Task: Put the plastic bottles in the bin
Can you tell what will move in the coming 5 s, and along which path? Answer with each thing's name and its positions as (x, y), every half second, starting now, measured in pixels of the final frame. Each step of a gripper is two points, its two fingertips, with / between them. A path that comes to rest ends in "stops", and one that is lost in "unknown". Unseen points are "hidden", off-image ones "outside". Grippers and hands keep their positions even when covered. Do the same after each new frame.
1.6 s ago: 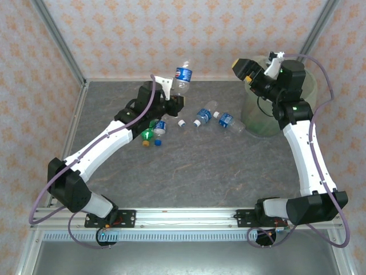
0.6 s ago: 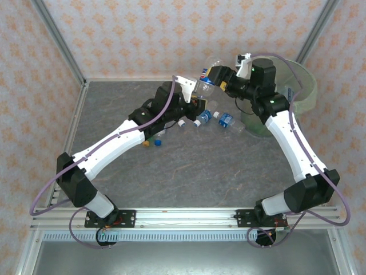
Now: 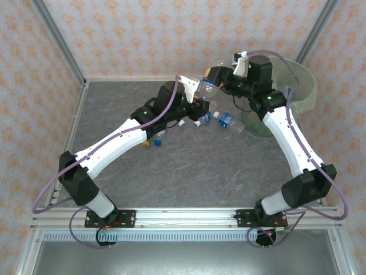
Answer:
blue-capped water bottle: (211, 81) (255, 72) (287, 70) (280, 81) (269, 89) (269, 89) hidden hidden hidden hidden hidden
green soda bottle: (149, 128) (149, 128) (149, 128) (149, 128) (149, 128) (149, 128) (149, 128) (149, 128) (146, 128) (143, 127) (142, 124)
robot's left gripper: (202, 100)/(209, 103) (185, 93)/(205, 100) (171, 96)/(192, 99) (167, 97)/(188, 100) (163, 97)/(185, 99) (155, 109)/(173, 108) (139, 120)/(151, 118) (139, 136)/(149, 134) (140, 141)/(149, 140) stops
robot's right gripper: (206, 74)/(212, 78) (244, 60)/(249, 67) (294, 62)/(297, 72) (297, 67)/(302, 80) (295, 66)/(304, 87) (273, 55)/(285, 74) (234, 55)/(251, 69) (223, 55)/(241, 67) (221, 55)/(239, 66) (221, 59)/(238, 71) (221, 60)/(239, 71)

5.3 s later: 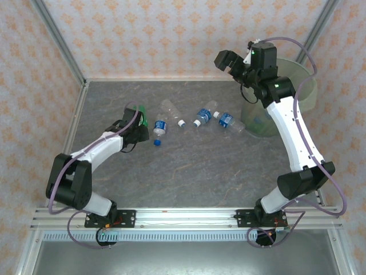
green soda bottle: (141, 119) (159, 92) (167, 88) (174, 84) (185, 80) (236, 66) (283, 67) (288, 76) (280, 87) (277, 91) hidden
robot's left gripper: (140, 134)/(144, 133) (157, 111)/(161, 111) (170, 104)/(174, 105) (172, 104)/(176, 105) (166, 102)/(181, 106) (157, 100)/(177, 104) (157, 102)/(177, 106) (154, 104)/(174, 107) (153, 104)/(173, 106) (161, 113)/(180, 114) (148, 123)/(161, 121)
robot's right gripper: (218, 59)/(236, 71) (201, 60)/(218, 68) (172, 76)/(186, 80) (167, 82)/(177, 85) (172, 80)/(180, 83) (238, 59)/(245, 67) (291, 63)/(292, 74) (302, 62)/(300, 78) (304, 55)/(302, 79) (299, 49)/(303, 72) (259, 59)/(272, 74)

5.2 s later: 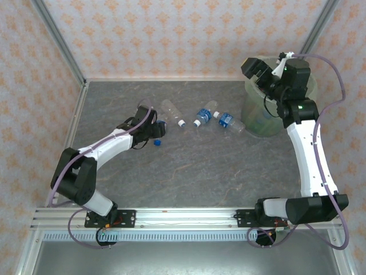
blue-capped water bottle: (160, 127) (160, 125) (160, 123) (169, 108) (180, 92) (183, 87) (184, 86) (192, 83) (234, 69) (268, 62) (291, 65)
robot's left gripper: (150, 130)/(161, 129) (152, 141)/(161, 140) (155, 142)/(160, 142) (163, 125)/(168, 125) (174, 108)/(179, 109) (179, 105)/(184, 106) (180, 105)/(184, 106) (177, 104)/(187, 107) (165, 101)/(185, 105) stops
robot's right gripper: (246, 64)/(261, 76) (239, 65)/(254, 76) (232, 64)/(248, 75) (212, 67)/(228, 76) (205, 62)/(219, 71) (180, 76)/(193, 81) (178, 81)/(189, 85) (179, 81)/(186, 84) (212, 65)/(218, 69) (275, 55)/(280, 63) (302, 66)/(303, 76)

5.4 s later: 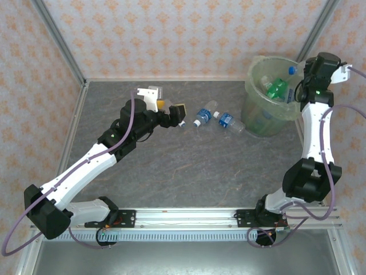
blue-capped water bottle: (309, 68) (301, 80) (292, 87) (285, 90) (283, 91) (278, 92) stops
robot's left gripper: (164, 102)/(183, 105) (166, 103)/(185, 106) (167, 102)/(186, 105) (165, 102)/(185, 105) (165, 105)/(184, 106) (165, 107)/(184, 108) (165, 117)/(180, 113) (173, 121)/(183, 116) (176, 125)/(185, 119) (180, 124)/(185, 120) (179, 122)/(182, 119)
robot's right gripper: (317, 62)/(317, 72) (318, 61)/(324, 71) (306, 55)/(321, 72) (295, 56)/(311, 72) (277, 71)/(292, 87) (272, 66)/(287, 81) (279, 57)/(294, 73) (276, 65)/(291, 81) (275, 67)/(288, 82) (275, 67)/(288, 82) (273, 65)/(285, 81)

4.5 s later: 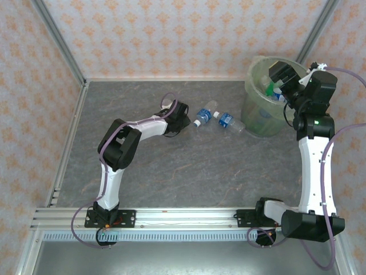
clear unlabelled bottle: (173, 112) (171, 107) (186, 93) (202, 87) (212, 91) (216, 93) (219, 89) (238, 81) (277, 66) (280, 64) (272, 76)
robot's left gripper: (180, 124)/(186, 120) (179, 122)/(182, 120) (189, 106)/(193, 106) (200, 106)/(204, 107) (206, 108)/(211, 110) (210, 108)/(215, 111) (207, 108)/(216, 113) (194, 102)/(214, 113) (186, 105)/(207, 114) (180, 106)/(201, 114) (178, 106)/(199, 114)
robot's right gripper: (275, 67)/(288, 82) (273, 65)/(285, 81) (251, 64)/(264, 76) (224, 65)/(240, 72) (211, 76)/(223, 81) (209, 81)/(221, 85) (211, 81)/(219, 84) (239, 65)/(246, 71) (282, 50)/(290, 59) (288, 48)/(295, 57) (272, 52)/(287, 67)

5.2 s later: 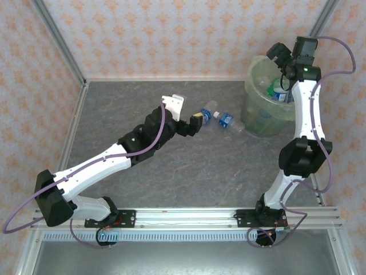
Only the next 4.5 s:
white-capped bottle with blue label: (206, 113) (206, 113) (206, 113) (206, 113) (206, 113) (206, 113) (206, 113) (205, 109) (204, 88) (208, 75)
robot's left gripper: (177, 106)/(199, 114) (175, 109)/(195, 113) (185, 116)/(200, 119) (190, 120)/(201, 122) (192, 122)/(202, 124) (194, 122)/(201, 124) (194, 124)/(202, 126) (195, 126)/(199, 127) (195, 104)/(199, 105) (199, 95)/(204, 97)
robot's right gripper: (273, 52)/(289, 67) (276, 43)/(293, 59) (266, 52)/(284, 66) (268, 54)/(286, 68) (266, 56)/(284, 70) (264, 58)/(282, 72) (262, 58)/(279, 73) (261, 58)/(278, 72) (238, 54)/(255, 66) (226, 54)/(238, 63)

